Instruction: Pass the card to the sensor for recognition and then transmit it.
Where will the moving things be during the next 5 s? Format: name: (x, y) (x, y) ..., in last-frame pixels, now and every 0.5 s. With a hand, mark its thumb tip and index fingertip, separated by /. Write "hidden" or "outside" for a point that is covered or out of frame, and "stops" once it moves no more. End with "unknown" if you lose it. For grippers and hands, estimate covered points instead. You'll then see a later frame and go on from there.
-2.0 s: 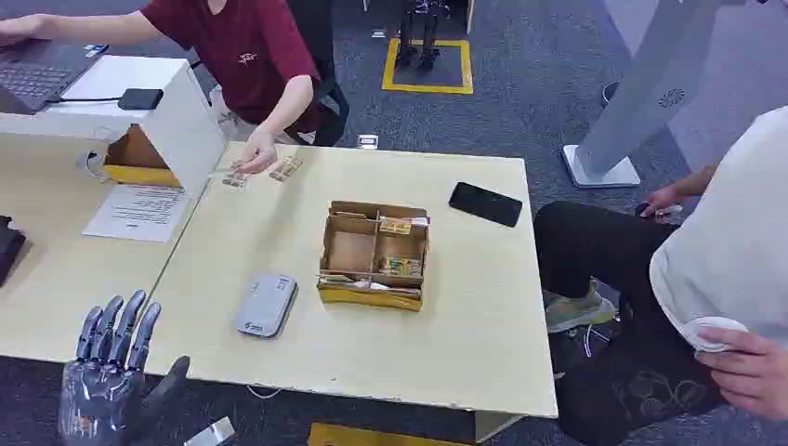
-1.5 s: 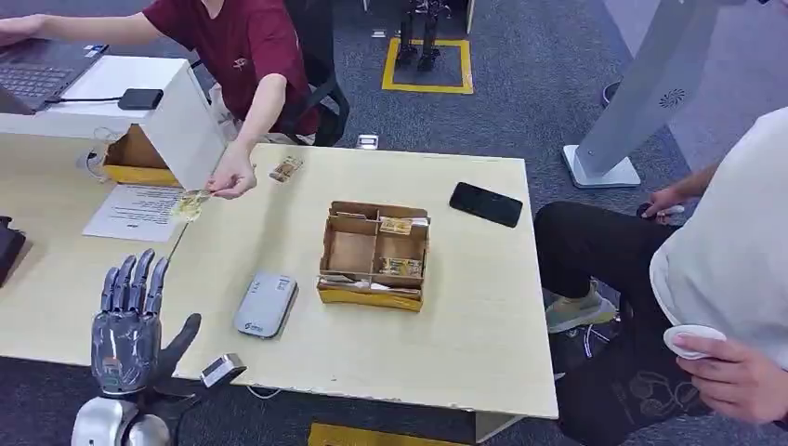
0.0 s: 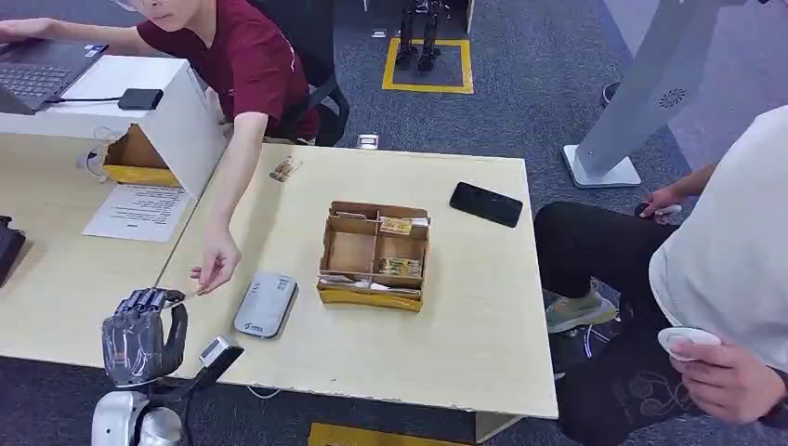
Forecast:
yellow printed card: (180, 301) (191, 301) (202, 302) (227, 297) (254, 292) (255, 292) (249, 298) (242, 304) (228, 305) (211, 288) (172, 264)
orange printed card: (286, 169) (286, 169) (286, 169) (286, 169) (286, 169) (286, 169) (284, 162) (272, 155) (262, 161) (248, 170) (246, 172)
white handheld controller: (689, 344) (699, 325) (709, 307) (680, 301) (642, 298) (624, 302) (616, 321) (621, 326) (664, 309) (683, 314) (628, 297)
robot hand: (179, 304)/(180, 294) (189, 304)/(183, 295) (199, 304)/(186, 296) (221, 301)/(208, 291) (247, 297)/(235, 285) (247, 297)/(237, 284) (246, 302)/(237, 289) (249, 308)/(250, 293) (233, 305)/(228, 295) (205, 294)/(191, 292) (166, 270)/(153, 270)
right hand of person in maroon: (201, 281)/(199, 293) (231, 226)/(235, 238) (261, 171)/(270, 183) (269, 157)/(278, 170) (272, 153)/(278, 166) (273, 153)/(279, 165) (277, 146)/(282, 159) (269, 142)/(270, 153) (262, 148)/(267, 157) (242, 156)/(245, 167) (238, 153)/(240, 166)
left hand of person in maroon: (10, 38)/(0, 36) (85, 24)/(84, 19) (161, 9)/(168, 3) outside outside outside outside outside outside outside (209, 17)/(236, 6)
right hand of person in white, with watch: (672, 349)/(671, 361) (690, 321)/(673, 336) (708, 294)/(676, 311) (680, 286)/(650, 305) (641, 284)/(617, 303) (624, 294)/(602, 315) (612, 308)/(593, 329) (617, 311)/(597, 331) (667, 296)/(631, 309) (692, 305)/(647, 309) (629, 284)/(599, 298)

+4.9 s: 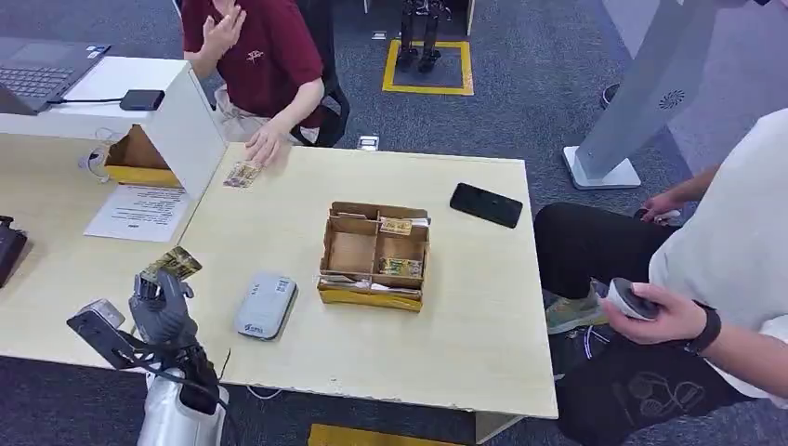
yellow printed card: (171, 267) (177, 251) (180, 242) (193, 229) (223, 193) (238, 177) (241, 181) (243, 180) (244, 177) hidden hidden
white handheld controller: (630, 299) (617, 287) (610, 283) (649, 270) (738, 225) (763, 209) (732, 217) (704, 223) (717, 208) (703, 202) (688, 196)
robot hand: (165, 274)/(153, 274) (170, 257)/(157, 257) (175, 247)/(159, 247) (190, 248)/(169, 245) (226, 250)/(192, 235) (244, 254)/(195, 229) (320, 334)/(316, 284) (355, 367)/(374, 313) (346, 352)/(363, 297) (366, 350)/(383, 291) (376, 348)/(395, 289)
right hand of person in maroon: (246, 147)/(248, 160) (203, 180)/(211, 192) (182, 208)/(191, 220) (202, 212)/(206, 222) (234, 186)/(233, 195) (248, 166)/(250, 176) (243, 168)/(243, 178) (233, 172)/(235, 184) stops
right hand of person in white, with watch: (633, 287)/(602, 301) (615, 273)/(587, 289) (609, 266)/(580, 286) (647, 253)/(619, 278) (721, 214)/(709, 243) (741, 196)/(740, 223) (710, 205)/(712, 231) (685, 212)/(688, 239) (697, 193)/(699, 219) (686, 189)/(687, 211) (669, 185)/(671, 207)

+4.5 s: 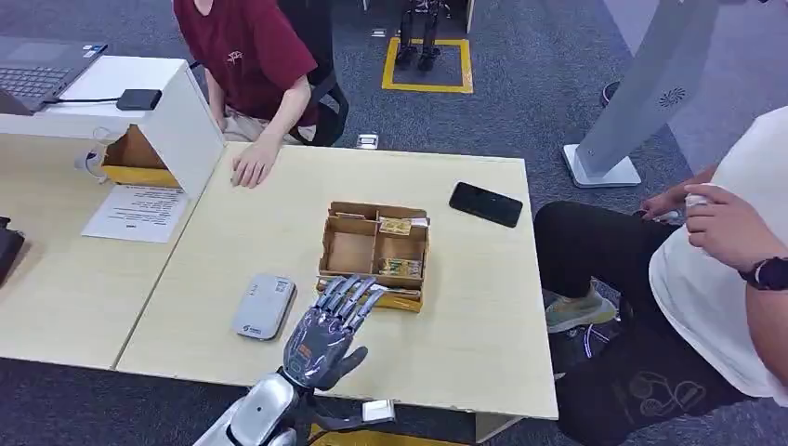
white handheld controller: (703, 202) (688, 196) (673, 191) (662, 187) (653, 186) (637, 191) (642, 185) (647, 180) (640, 181) (631, 183) (629, 180)
robot hand: (366, 350)/(383, 291) (376, 348)/(395, 289) (387, 347)/(408, 287) (393, 339)/(412, 278) (398, 334)/(415, 274) (401, 333)/(419, 270) (399, 330)/(412, 267) (396, 328)/(406, 264) (399, 325)/(408, 261) stops
right hand of person in white, with watch: (686, 189)/(687, 211) (669, 185)/(671, 207) (653, 181)/(654, 202) (643, 180)/(644, 201) (634, 179)/(634, 198) (616, 184)/(619, 205) (621, 178)/(623, 199) (627, 172)/(627, 193) (621, 174)/(621, 195) (613, 176)/(614, 196) (611, 173)/(612, 193)

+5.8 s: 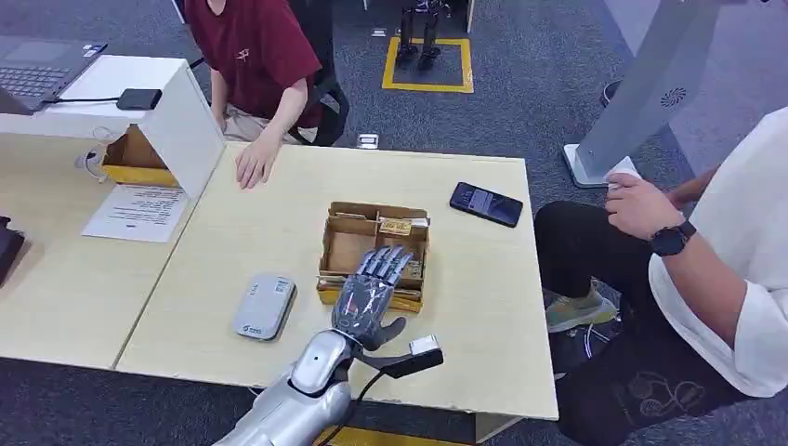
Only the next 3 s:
yellow printed card: hidden hidden (389, 292) (395, 293) (396, 268) (377, 208) (353, 174)
divided cardboard box: (374, 255) (374, 255) (374, 258) (376, 266) (379, 272) stops
white handheld controller: (624, 184) (624, 189) (636, 180) (703, 137) (723, 107) (649, 127) (601, 156)
robot hand: (404, 319)/(411, 255) (400, 312)/(405, 266) (396, 299)/(396, 283) (400, 293)/(400, 279) (399, 261)/(401, 246) (375, 196)/(380, 180) (350, 160)/(355, 144)
right hand of person in maroon: (238, 166)/(239, 184) (236, 170)/(239, 182) (236, 170)/(239, 182) (232, 163)/(237, 177) (240, 153)/(245, 168) (263, 137)/(272, 150) (273, 124)/(293, 137)
right hand of person in white, with watch: (607, 177)/(607, 195) (607, 184)/(607, 198) (619, 178)/(618, 193) (683, 133)/(677, 153) (701, 102)/(694, 125) (627, 126)/(627, 149) (579, 158)/(584, 181)

